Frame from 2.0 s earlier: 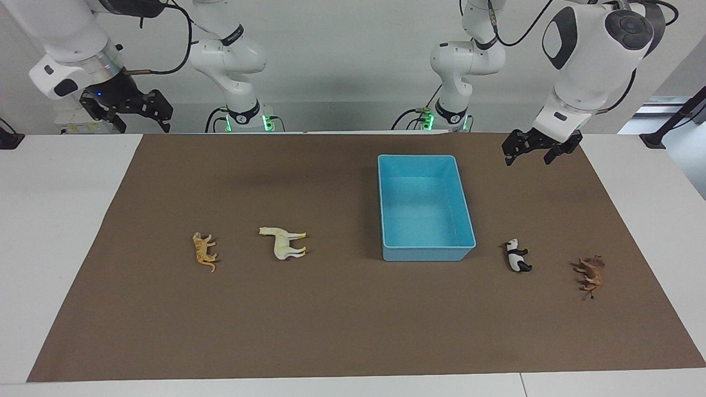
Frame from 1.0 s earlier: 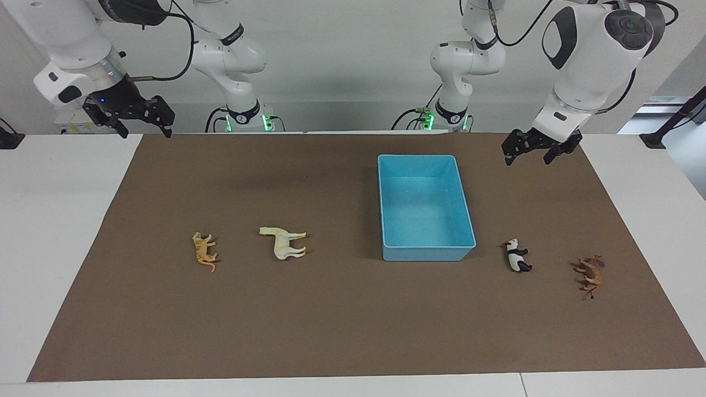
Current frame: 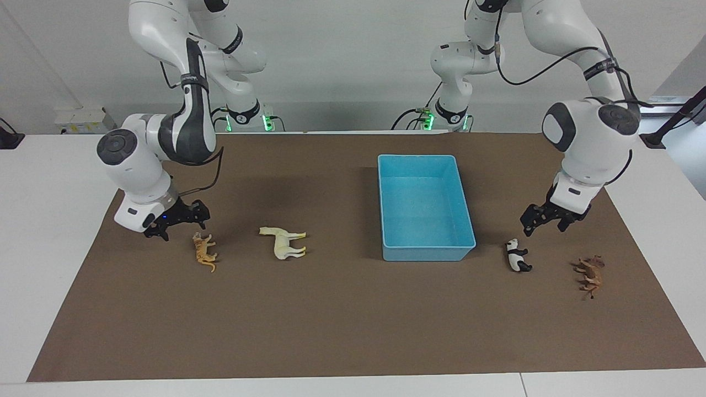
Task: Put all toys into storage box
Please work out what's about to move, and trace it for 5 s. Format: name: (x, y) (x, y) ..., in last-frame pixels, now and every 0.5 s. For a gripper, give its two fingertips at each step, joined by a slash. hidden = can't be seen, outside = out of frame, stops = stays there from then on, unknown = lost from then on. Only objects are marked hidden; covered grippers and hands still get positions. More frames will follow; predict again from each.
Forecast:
orange toy tiger: (204, 251) (204, 251) (204, 251) (204, 252) (203, 253) (199, 249) (180, 213) (210, 187) (366, 165) (428, 175) (418, 188)
black and white toy panda: (517, 256) (517, 256) (517, 257) (517, 258) (526, 250) (450, 213) (431, 199) stops
robot's left gripper: (530, 234)/(561, 229) (513, 259)/(543, 255) (507, 256)/(535, 253) (508, 256)/(524, 254) (518, 250)/(536, 248) (440, 211)/(457, 205) (421, 196)/(449, 187) (500, 207)/(533, 205) (559, 248)/(594, 247) (572, 268)/(606, 268) (582, 274)/(616, 273)
robot's right gripper: (168, 238)/(202, 228) (184, 252)/(216, 241) (186, 254)/(217, 243) (189, 253)/(216, 244) (195, 251)/(214, 246) (191, 246)/(211, 241) (171, 208)/(195, 203) (201, 181)/(227, 178) (369, 155)/(392, 152) (419, 177)/(439, 173) (400, 173)/(432, 172)

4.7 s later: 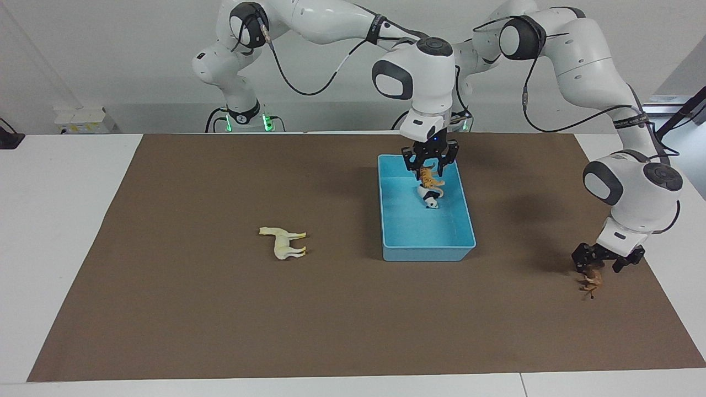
orange toy tiger: (429, 178) (413, 193) (402, 204) stops
brown toy lion: (590, 275) (590, 276) (587, 275) (573, 252) (521, 204) (457, 197) (436, 212) (437, 221) stops
robot's left gripper: (583, 269)/(617, 269) (578, 277)/(611, 276) (580, 279)/(598, 279) (573, 262)/(584, 261) (521, 203)/(530, 199) (437, 207)/(444, 201) (435, 209)/(449, 197) (482, 200)/(505, 186) (528, 160)/(561, 156) (521, 169)/(555, 166) (521, 167)/(555, 164)
robot's right gripper: (418, 179)/(439, 176) (387, 176)/(420, 176) (313, 214)/(347, 214) (261, 243)/(293, 240) (263, 243)/(293, 237) (264, 248)/(295, 241) (273, 251)/(304, 246) (274, 256)/(305, 251) (280, 252)/(310, 245) (274, 250)/(304, 243) (266, 259)/(281, 256)

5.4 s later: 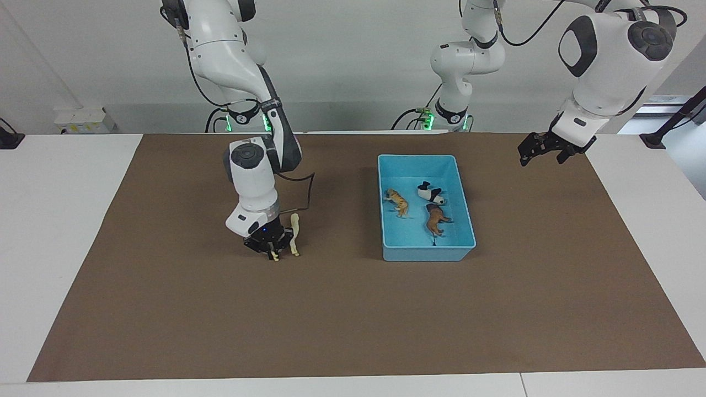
cream toy horse: (286, 238) (289, 234) (335, 206) (403, 191) (416, 221) (414, 229) stops
robot's right gripper: (271, 258)/(276, 257) (275, 254)/(280, 253) (301, 237)/(306, 236) (403, 205)/(409, 204) (415, 205)/(434, 203) (364, 190)/(400, 192) (206, 210)/(248, 206) (147, 190)/(189, 187) (129, 130)/(172, 127) (129, 153)/(172, 152) (125, 145)/(168, 145)

